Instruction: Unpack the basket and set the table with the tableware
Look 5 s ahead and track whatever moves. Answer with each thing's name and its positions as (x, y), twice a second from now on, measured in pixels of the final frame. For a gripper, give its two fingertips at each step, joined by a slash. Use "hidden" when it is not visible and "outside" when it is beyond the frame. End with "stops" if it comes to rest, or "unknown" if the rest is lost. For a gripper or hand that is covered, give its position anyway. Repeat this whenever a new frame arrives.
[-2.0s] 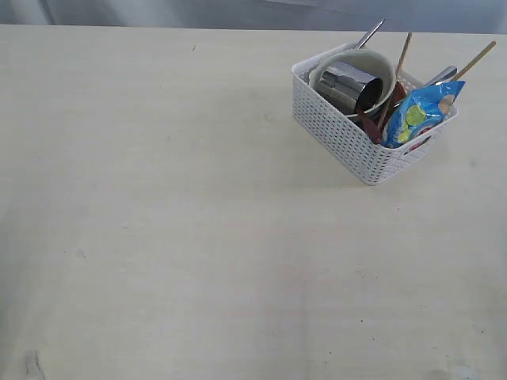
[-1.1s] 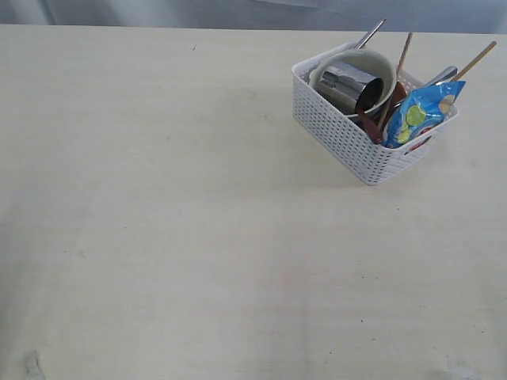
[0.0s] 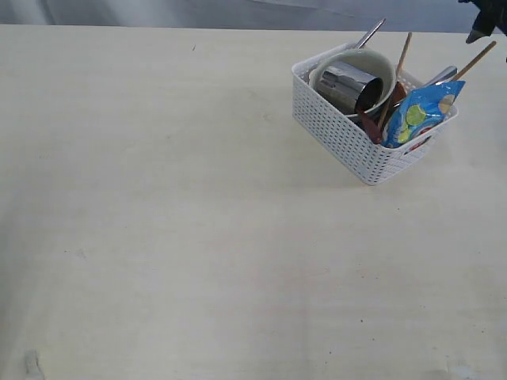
wooden chopstick: (444, 87) (444, 87) (442, 88) (447, 74) (422, 97) (376, 145) (330, 193) (314, 225) (316, 225) (322, 226) (326, 225)
robot's right gripper: (470, 44)/outside (462, 49)/(498, 69) (478, 49)/(483, 52) (486, 26)/(490, 28) outside outside (316, 39)/(321, 39) (299, 139)/(303, 139) (302, 136)/(306, 136) (306, 146)/(310, 146) (306, 145)/(309, 145)

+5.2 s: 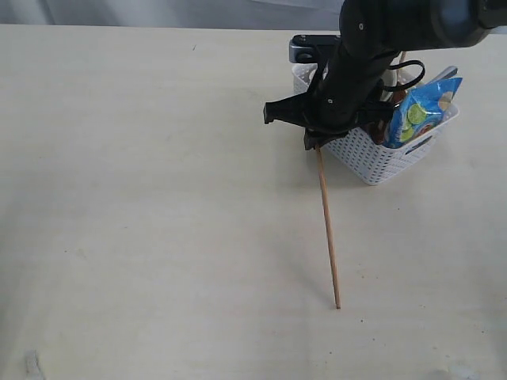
wooden chopstick: (328, 225) (326, 224) (311, 226) stops
robot's right gripper: (309, 144)/(312, 144) (310, 144)/(314, 144) (297, 141)/(325, 143) (295, 97)/(325, 99) (371, 10)/(407, 10) (351, 89)/(381, 85) (352, 117)/(381, 113) (357, 126)/(386, 121) (360, 125)/(384, 122) (359, 125)/(385, 122) (363, 129)/(379, 126)

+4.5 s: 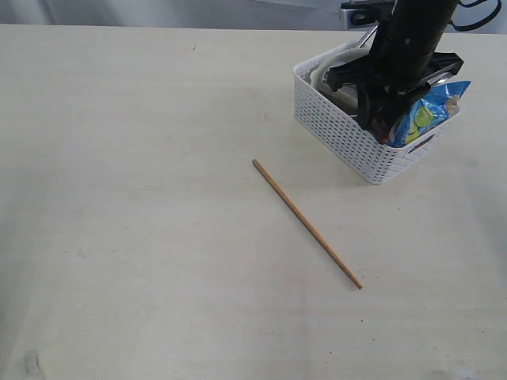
dark red wooden spoon: (364, 116) (365, 117) (367, 118) (371, 105) (375, 91) (373, 96) (367, 106) (360, 116) stops
robot's right gripper: (359, 125)/(385, 122) (363, 129)/(379, 127) (365, 129)/(378, 128) (367, 127)/(379, 126) (375, 98)/(388, 97) (392, 106)/(392, 106) (399, 91)/(399, 91) (371, 115)/(385, 114) (357, 124)/(388, 122) (353, 140)/(383, 138) (364, 142)/(378, 141)

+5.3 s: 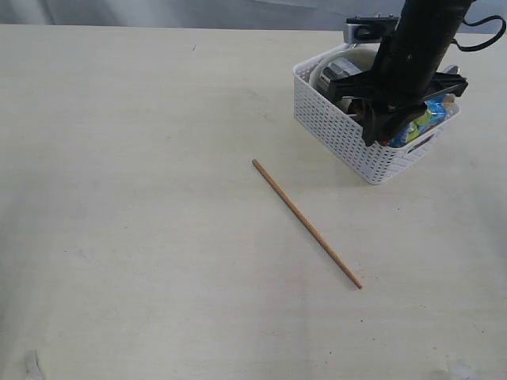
wooden chopstick: (307, 224) (307, 224) (307, 224) (307, 224) (307, 224) (307, 224) (306, 225) (301, 227) (297, 227) stops
dark red wooden spoon: (365, 119) (372, 104) (374, 95) (354, 109) (294, 146) (245, 151) (254, 151) (290, 129) (272, 132) (253, 147) (257, 193)
robot's right gripper: (365, 142)/(379, 141) (381, 107)/(396, 106) (406, 121)/(422, 119) (407, 146)/(423, 144) (366, 170)/(366, 155) (313, 133)/(302, 120) (295, 113)/(284, 104) (331, 88)/(319, 80) (328, 91)/(316, 82) (311, 109)/(298, 100) (278, 147)/(264, 141)

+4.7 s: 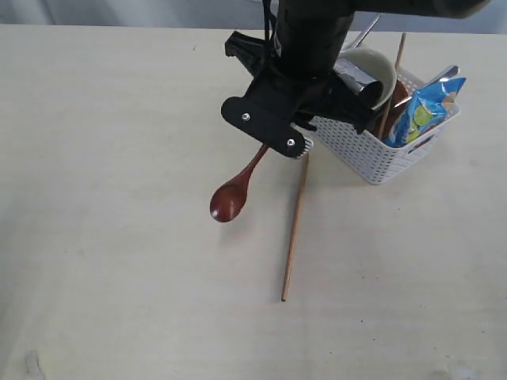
dark red wooden spoon: (249, 169) (262, 209) (271, 236) stops
wooden chopstick: (391, 91) (391, 91) (391, 91) (391, 91) (391, 91) (391, 91) (391, 91) (391, 91) (391, 91) (400, 86) (418, 57)
robot's right gripper: (294, 124)/(280, 115) (276, 171)/(262, 168) (290, 183)/(276, 182) (284, 184)/(270, 183) (286, 179)/(257, 176) (341, 43)/(328, 13) outside (401, 8)/(425, 15) (394, 38)/(407, 42) (398, 34)/(402, 35) outside

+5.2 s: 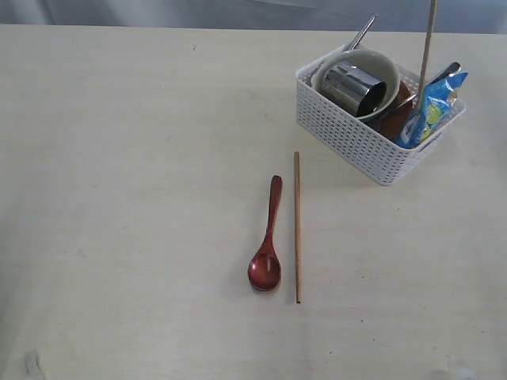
wooden chopstick: (428, 41) (386, 56) (356, 130) (326, 203) (316, 236) (319, 243) (321, 245) (320, 244) (320, 243) stops
robot's right gripper: outside outside (315, 67)/(320, 69) (311, 135)/(316, 136) (314, 148)/(318, 149) (314, 148)/(319, 149) (315, 157)/(320, 158) (316, 157)/(320, 158) (316, 157)/(320, 158) (304, 139)/(332, 147) outside

